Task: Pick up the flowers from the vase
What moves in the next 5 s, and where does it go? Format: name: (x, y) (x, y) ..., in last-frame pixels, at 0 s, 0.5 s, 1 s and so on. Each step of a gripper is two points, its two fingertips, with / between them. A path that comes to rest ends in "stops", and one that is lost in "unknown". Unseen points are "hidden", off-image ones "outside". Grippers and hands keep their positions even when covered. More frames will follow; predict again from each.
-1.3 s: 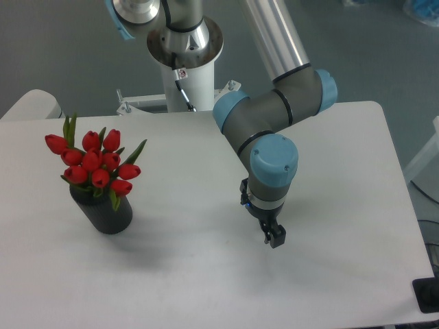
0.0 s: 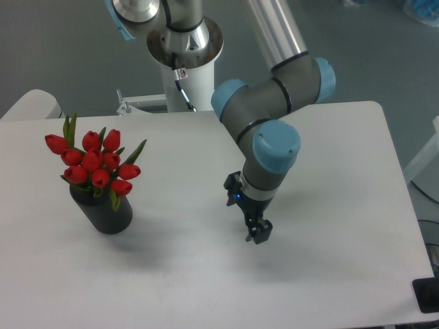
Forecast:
red tulip bouquet: (96, 167) (96, 167) (96, 167) (96, 167) (96, 167) (96, 167) (95, 166) (89, 161) (86, 157) (87, 155) (93, 152)
black cylindrical vase: (102, 205) (102, 205) (102, 205) (102, 205) (102, 205) (102, 205) (102, 205) (101, 204) (97, 203) (93, 203) (91, 204)
gripper: (249, 238)/(231, 206) (217, 223)/(198, 191) (185, 196)/(165, 165) (154, 181)/(131, 148) (131, 188)/(111, 151) (121, 192)/(102, 156) (104, 190)/(88, 152) (90, 181)/(83, 164) (86, 175)/(82, 166) (82, 174)/(78, 164) (85, 172)/(79, 162)

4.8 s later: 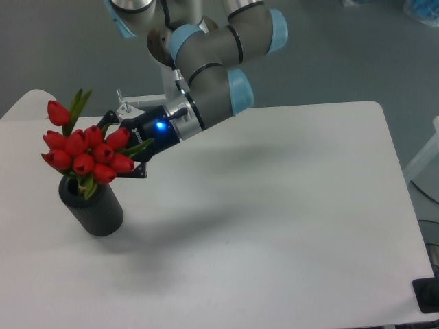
red tulip bouquet: (89, 154) (98, 149) (111, 144) (127, 137) (143, 130) (167, 143) (199, 180) (221, 211) (244, 237) (257, 244) (259, 242)
gripper: (84, 173)/(79, 164) (91, 168)/(85, 158) (102, 163)/(96, 152) (114, 154)/(107, 144) (129, 147)/(122, 136) (155, 163)/(148, 154) (204, 202)/(195, 195) (223, 216)/(216, 212) (264, 238)/(260, 235) (266, 248)/(263, 245) (272, 243)/(269, 239)

